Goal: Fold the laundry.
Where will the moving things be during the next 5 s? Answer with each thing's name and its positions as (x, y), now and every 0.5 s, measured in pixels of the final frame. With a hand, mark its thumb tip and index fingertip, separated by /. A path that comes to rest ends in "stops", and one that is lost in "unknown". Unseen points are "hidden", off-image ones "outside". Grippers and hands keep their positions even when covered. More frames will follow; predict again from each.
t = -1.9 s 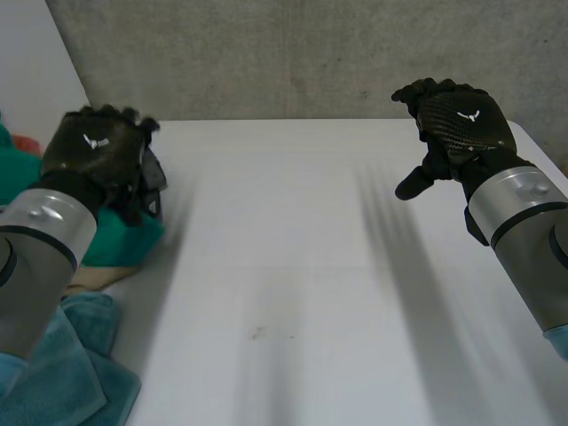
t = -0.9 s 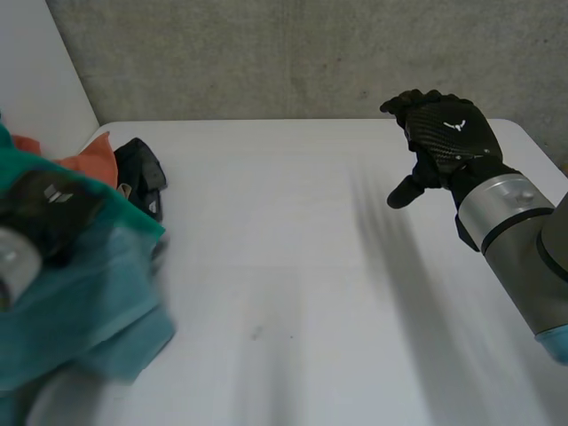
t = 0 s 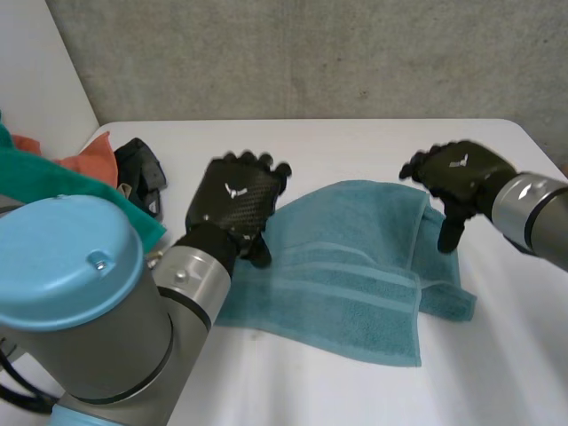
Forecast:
teal blue towel: (328, 271) (328, 271) (320, 268) (311, 266) (304, 250) (299, 214) (279, 224) (258, 229) (237, 206) (261, 201) (296, 149)
left robot hand: (264, 263)/(286, 168) (288, 311)/(309, 258) (269, 308)/(288, 257) (250, 305)/(267, 256) (224, 270)/(241, 220) (190, 185)/(208, 133) (176, 164)/(191, 124) (168, 146)/(180, 115) (151, 102)/(159, 71) (132, 99)/(141, 67) outside
right robot hand: (445, 248)/(402, 175) (447, 284)/(405, 214) (435, 273)/(405, 209) (423, 263)/(406, 205) (426, 224)/(418, 178) (451, 144)/(446, 117) (442, 207)/(431, 161) (436, 271)/(415, 212) (424, 273)/(402, 226) (466, 197)/(455, 166) outside

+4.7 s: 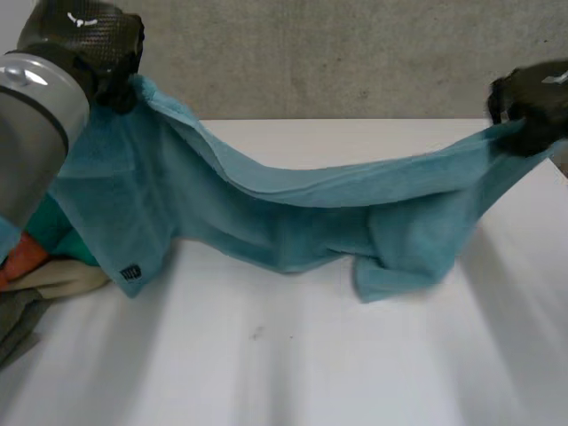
teal blue towel: (284, 204) (303, 113) (316, 27) (321, 145) (326, 214) (331, 217) (335, 267) (339, 288) (339, 288) (336, 280) (334, 269)
left robot hand: (126, 108)/(135, 75) outside outside outside (158, 208)/(170, 181) (154, 188)/(165, 159) (124, 318)/(156, 279) (123, 346)/(159, 305) (129, 323)/(155, 284) (96, 307)/(121, 271) (104, 256)/(129, 222)
right robot hand: (501, 146)/(497, 122) outside outside outside (481, 287)/(458, 237) (482, 301)/(459, 254) outside outside (566, 297)/(559, 273) outside outside

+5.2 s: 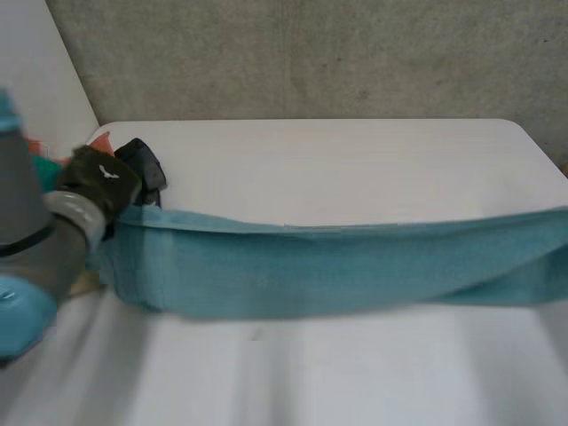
teal blue towel: (333, 264) (333, 59) (340, 154) (354, 225) (368, 271) (366, 263) (365, 254) (364, 251) (404, 256) (404, 256) (357, 262)
left robot hand: (108, 235)/(133, 202) outside (204, 235)/(214, 211) (199, 243)/(209, 221) (192, 254)/(202, 233) (188, 248)/(200, 209) (184, 242)/(198, 185) (186, 253)/(201, 185) (181, 257)/(197, 185) (169, 256)/(186, 176) (200, 233)/(218, 151)
right robot hand: outside outside (532, 203)/(520, 182) outside outside outside (566, 262)/(544, 223) (562, 272)/(550, 241) outside (457, 180)/(424, 146) (330, 259)/(273, 200)

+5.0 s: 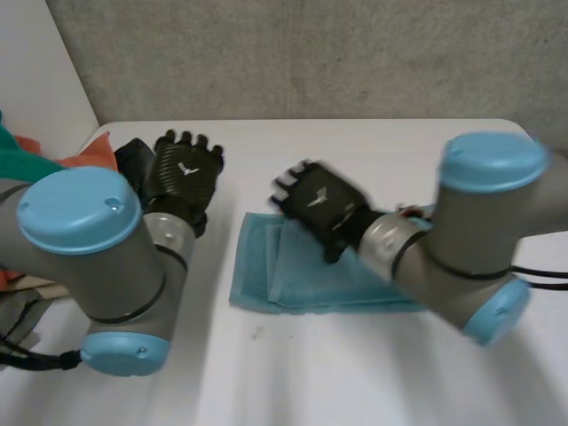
teal blue towel: (357, 262) (359, 261) (353, 264) (342, 268) (345, 269) (364, 272) (315, 273) (317, 276) stops
left robot hand: (200, 233)/(218, 151) (298, 297)/(329, 238) (273, 304)/(297, 259) (244, 294)/(261, 255) (226, 285)/(241, 237) (203, 272)/(222, 197) (186, 237)/(196, 150) (268, 286)/(288, 206) (249, 291)/(272, 207) (222, 295)/(240, 207) (224, 300)/(240, 212)
right robot hand: (330, 259)/(273, 200) (478, 300)/(444, 230) (478, 314)/(444, 241) (461, 325)/(428, 254) (457, 311)/(427, 251) (493, 269)/(460, 226) (288, 304)/(218, 241) (362, 283)/(331, 209) (385, 290)/(360, 214) (406, 341)/(401, 263) (366, 332)/(367, 262)

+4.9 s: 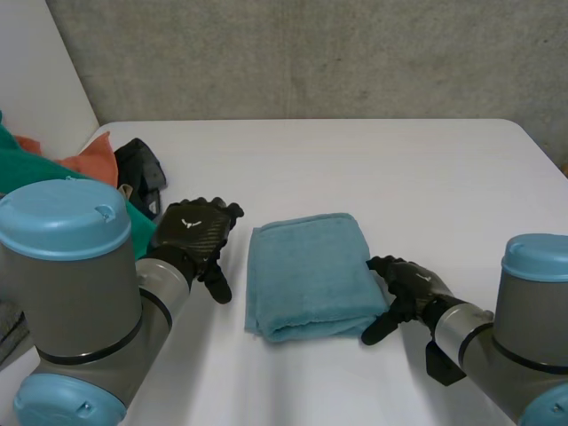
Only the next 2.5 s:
teal blue towel: (316, 279) (318, 269) (358, 222) (473, 172) (489, 180) (495, 183)
left robot hand: (225, 299)/(240, 211) (223, 304)/(239, 216) (218, 308)/(234, 221) (214, 307)/(230, 221) (211, 295)/(225, 208) (150, 244)/(152, 154)
right robot hand: (366, 340)/(367, 264) (371, 290)/(368, 241) (419, 207)/(407, 169) (524, 167)/(524, 133) outside (367, 230)/(334, 150)

